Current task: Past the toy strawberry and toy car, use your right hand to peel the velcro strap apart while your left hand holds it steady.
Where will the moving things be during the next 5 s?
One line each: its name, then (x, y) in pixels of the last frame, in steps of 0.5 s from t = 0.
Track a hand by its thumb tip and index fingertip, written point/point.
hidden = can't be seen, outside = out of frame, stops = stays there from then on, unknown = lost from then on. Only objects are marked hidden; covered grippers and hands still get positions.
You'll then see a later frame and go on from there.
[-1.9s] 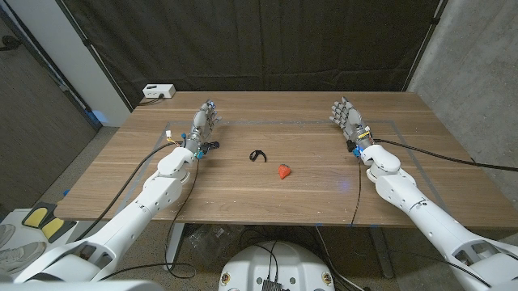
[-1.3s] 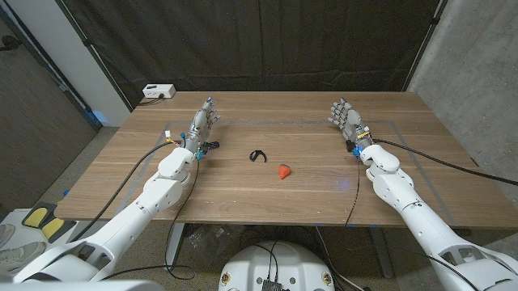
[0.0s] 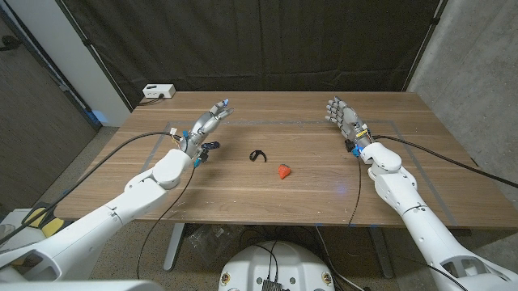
left robot hand: (232, 110)/(227, 101) (237, 117)/(230, 108) (241, 124)/(234, 115) (244, 131)/(237, 122) (243, 137)/(234, 125) (243, 139)/(234, 127) (247, 141)/(238, 130) (250, 144)/(242, 134) (252, 146)/(245, 138) (253, 151)/(247, 142) (254, 155)/(249, 145)
right robot hand: (335, 98)/(329, 101) (337, 99)/(330, 102) (338, 100)/(331, 103) (339, 101)/(332, 103) (340, 103)/(333, 105) (340, 104)/(333, 106) (342, 104)/(334, 107) (343, 104)/(335, 107) (345, 105)/(336, 108) stops

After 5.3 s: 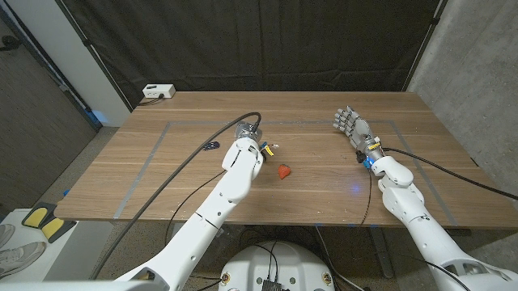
black velcro strap: (258, 155) hidden hidden hidden hidden hidden (267, 127) (272, 118) (272, 112) (272, 110) (271, 108)
left robot hand: (255, 157)/(251, 146) (255, 158)/(252, 148) (255, 158)/(253, 151) (255, 157)/(253, 151) (256, 152)/(255, 147) (259, 142)/(258, 137) (264, 131)/(261, 127) (269, 119)/(265, 116) (269, 115)/(265, 112) stops
right robot hand: (348, 107)/(338, 110) (349, 106)/(339, 110) (350, 106)/(340, 110) (350, 106)/(341, 110) (350, 106)/(340, 110) (347, 107)/(339, 110) (343, 108)/(337, 111) (336, 106)/(329, 105) (325, 104)/(319, 99) (313, 103)/(310, 97) (301, 103)/(302, 96)

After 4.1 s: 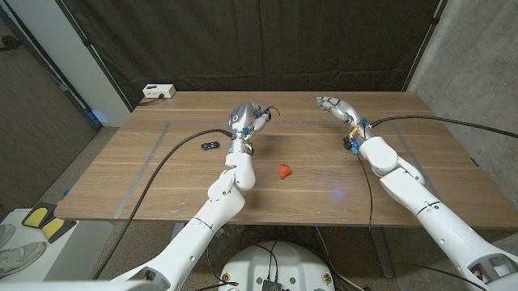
black velcro strap: (272, 112) (272, 110) (271, 108) (272, 106) (277, 106) (282, 107) stops
left robot hand: (269, 114)/(265, 112) (268, 113)/(265, 110) (268, 111)/(265, 108) (269, 110)/(266, 107) (274, 110)/(270, 107) (278, 111)/(274, 107) (280, 111)/(276, 108) stops
right robot hand: (322, 103)/(316, 98) (311, 103)/(308, 97) (299, 103)/(300, 95) (289, 104)/(293, 95) (287, 107)/(291, 95) (284, 111)/(288, 95) (285, 110)/(289, 97) (286, 110)/(289, 99) (287, 105)/(287, 102) stops

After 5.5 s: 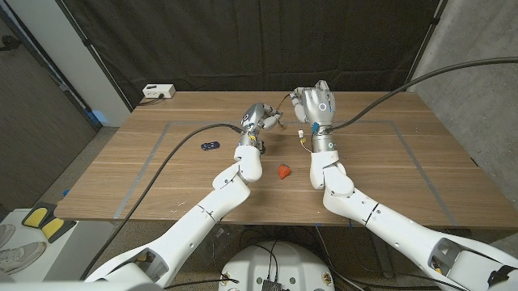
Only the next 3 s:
left robot hand: (280, 115)/(277, 112) (278, 118)/(274, 115) (280, 119)/(277, 112) (284, 116)/(272, 103) (289, 112)/(263, 90) (279, 112)/(255, 90) (270, 112)/(246, 90)

